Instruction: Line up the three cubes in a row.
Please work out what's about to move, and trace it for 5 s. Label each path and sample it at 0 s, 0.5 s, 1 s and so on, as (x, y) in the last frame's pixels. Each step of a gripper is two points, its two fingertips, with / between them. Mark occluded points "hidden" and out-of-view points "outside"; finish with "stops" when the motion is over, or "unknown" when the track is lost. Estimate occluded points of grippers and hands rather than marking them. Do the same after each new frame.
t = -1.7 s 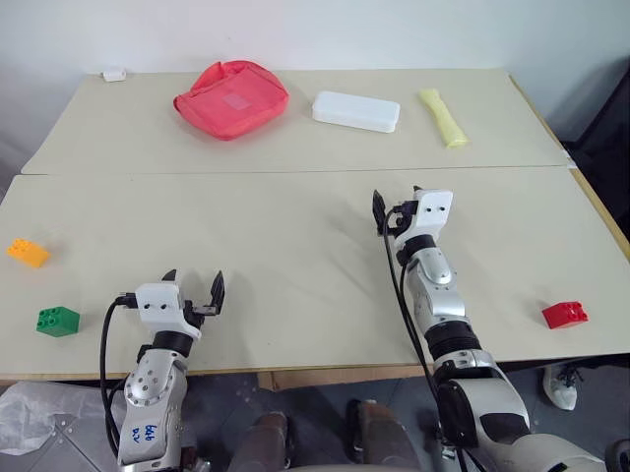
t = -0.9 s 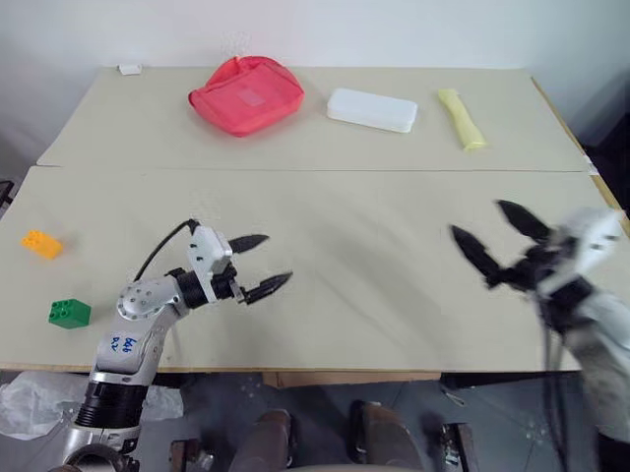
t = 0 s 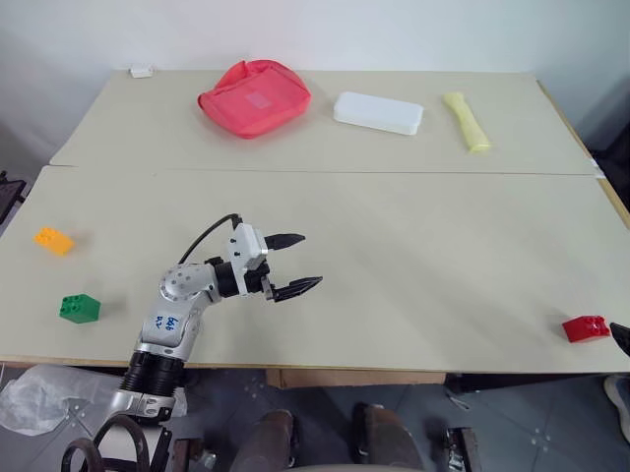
red toy block: (586, 328) (583, 329) (587, 327) (592, 325) (593, 325) (605, 327) (612, 327) (613, 329) (599, 315) (574, 289) (468, 262)
left gripper: (305, 237)/(323, 277) (301, 241)/(320, 280) (299, 243)/(317, 282) (298, 243)/(316, 281) (297, 243)/(315, 281) (296, 243)/(314, 281) (299, 242)/(318, 281) (317, 252)/(332, 294) (322, 257)/(335, 301) (314, 254)/(329, 297) (284, 254)/(305, 294)
right gripper: (609, 324)/(628, 307) (581, 327)/(616, 318) (572, 317)/(617, 314) (604, 307)/(628, 304) (614, 311)/(628, 308) outside outside (596, 314)/(601, 309) (582, 302)/(590, 297) (559, 282)/(570, 276) (456, 265)/(471, 249)

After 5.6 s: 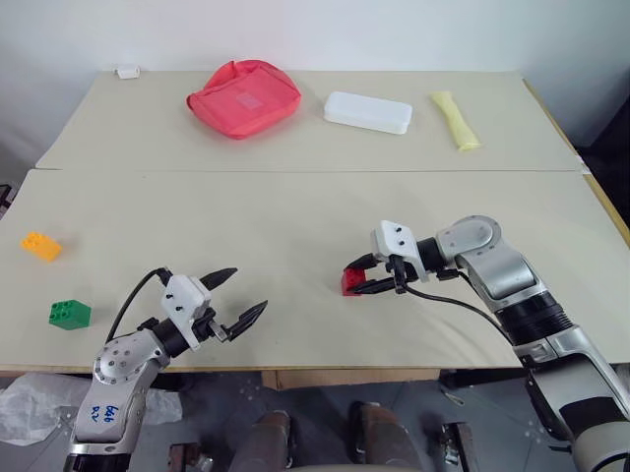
green toy block: (70, 315) (66, 317) (69, 314) (80, 300) (95, 274) (110, 248) (212, 253) (289, 268) (293, 271) (289, 271) (296, 270)
orange toy block: (40, 246) (36, 248) (41, 245) (47, 241) (50, 240) (52, 239) (47, 242) (45, 243) (40, 245) (35, 248) (48, 238)
left gripper: (237, 268)/(268, 300) (205, 268)/(242, 293) (113, 333)/(165, 334) (44, 367)/(102, 353) (66, 309)/(112, 305) (89, 251)/(122, 258) (205, 241)/(217, 258) (291, 254)/(291, 275) (279, 242)/(281, 276) (136, 255)/(173, 286) (0, 352)/(41, 333)
right gripper: (348, 289)/(345, 267) (338, 287)/(335, 250) (334, 310)/(330, 255) (338, 323)/(335, 264) (348, 321)/(349, 264) (359, 318)/(363, 264) (387, 315)/(402, 265) (407, 320)/(431, 272) (386, 317)/(407, 266) (335, 300)/(348, 240) (318, 316)/(322, 251)

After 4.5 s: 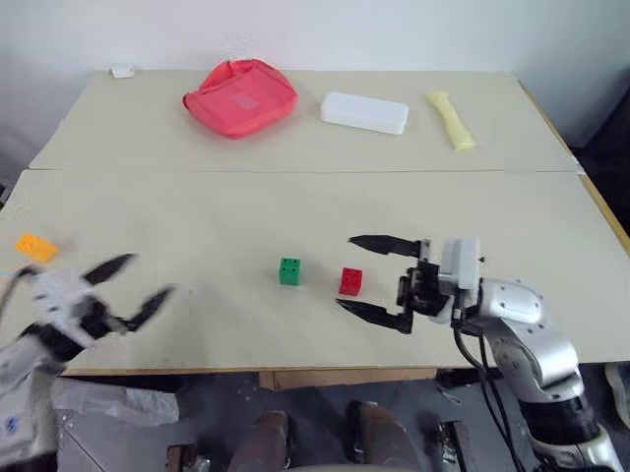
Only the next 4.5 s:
orange toy block: (35, 248) (48, 238) (47, 238) hidden hidden (129, 176) (246, 243) (250, 263) (240, 265) (234, 265)
left gripper: (136, 255)/(173, 286) (0, 352)/(41, 333) (0, 258)/(41, 245) (22, 242)/(64, 216) (66, 210)/(101, 199) (111, 178)/(139, 181) (240, 235)/(247, 253) (247, 253)/(248, 273) (219, 244)/(224, 273) (190, 231)/(201, 270)
right gripper: (335, 300)/(348, 240) (318, 316)/(322, 251) (319, 308)/(326, 246) (316, 303)/(325, 243) (331, 301)/(345, 244) (345, 299)/(364, 246) (397, 308)/(422, 259) (411, 322)/(435, 273) (405, 316)/(425, 265) (398, 306)/(413, 252)

